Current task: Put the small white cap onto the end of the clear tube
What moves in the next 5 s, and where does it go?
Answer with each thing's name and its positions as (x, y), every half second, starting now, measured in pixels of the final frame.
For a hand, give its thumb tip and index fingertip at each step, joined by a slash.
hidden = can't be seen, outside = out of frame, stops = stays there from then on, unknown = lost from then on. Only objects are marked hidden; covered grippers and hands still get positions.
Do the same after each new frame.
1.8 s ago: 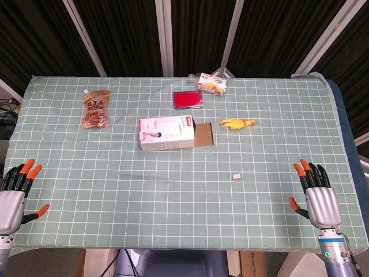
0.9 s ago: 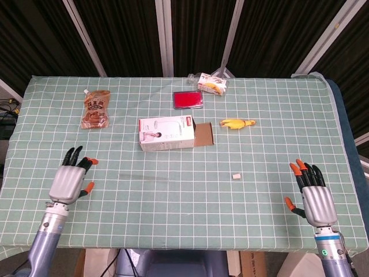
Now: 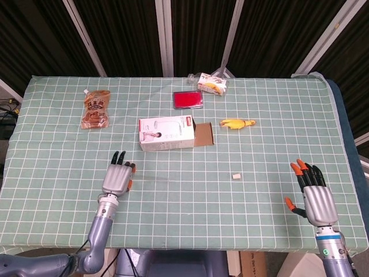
clear tube: (144, 178) (144, 178) (147, 177) (148, 167) (142, 154) (137, 150) (136, 149) (135, 148) (133, 148) stops
left robot hand: (131, 181)/(134, 171) (137, 181)/(140, 173) (140, 179)/(143, 172) (140, 172)/(143, 164) (133, 159)/(137, 151) (128, 155)/(133, 147) (127, 154)/(132, 146) (126, 154)/(130, 145) (124, 153)/(128, 145) stops
right robot hand: (286, 198)/(292, 164) (286, 198)/(292, 163) (287, 198)/(292, 163) (286, 196)/(292, 161) (263, 191)/(262, 167) (244, 186)/(238, 169) (240, 182)/(235, 170) (241, 181)/(237, 171) stops

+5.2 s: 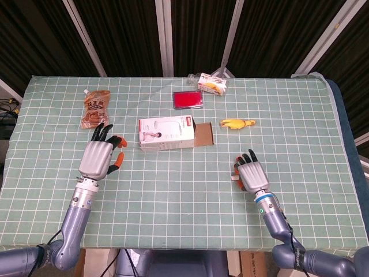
clear tube: (130, 148) (134, 150) (148, 154) (163, 158) (163, 158) (161, 156) (164, 157) (166, 159) (168, 161) stops
small white cap: (235, 178) (236, 170) (233, 156) (220, 152) (213, 151) (210, 143) (205, 145) (202, 147) (200, 149) (198, 150) (197, 151)
left robot hand: (122, 154)/(126, 145) (126, 155)/(130, 147) (140, 159)/(143, 152) (154, 163)/(157, 155) (156, 163)/(158, 155) (153, 162)/(156, 155) (157, 163)/(159, 156) (159, 165)/(161, 157) (162, 166)/(163, 159) stops
right robot hand: (238, 181)/(236, 174) (240, 173)/(238, 166) (236, 160)/(235, 153) (224, 155)/(221, 147) (219, 155)/(214, 147) (216, 147)/(211, 138) (211, 148)/(206, 140) (207, 150)/(202, 142) (206, 152)/(200, 144) (204, 154)/(199, 145) (203, 155)/(197, 147)

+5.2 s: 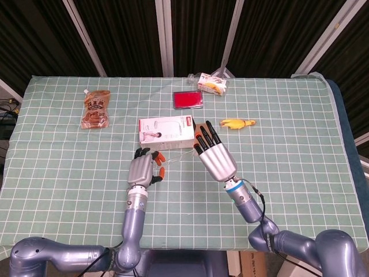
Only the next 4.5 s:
clear tube: (169, 162) (170, 163) (171, 163) (173, 163) (174, 163) (173, 163) (168, 168) (162, 180) (159, 184) (159, 185)
small white cap: (197, 152) (198, 151) (197, 151) (198, 153) (198, 153) (199, 154) (196, 164) (189, 181) (186, 185) (186, 186)
left robot hand: (163, 168)/(164, 160) (164, 168)/(166, 161) (165, 168)/(167, 161) (166, 168)/(168, 162) (167, 168)/(169, 161) (167, 168)/(169, 161) (163, 172)/(165, 165) (155, 182)/(158, 175) (151, 186)/(154, 175) (126, 188)/(128, 159)
right robot hand: (202, 155)/(196, 147) (203, 155)/(197, 146) (203, 155)/(197, 146) (203, 156)/(197, 147) (203, 157)/(196, 148) (205, 157)/(196, 145) (212, 156)/(199, 130) (223, 153)/(210, 124) (228, 153)/(217, 125) (257, 168)/(255, 138)

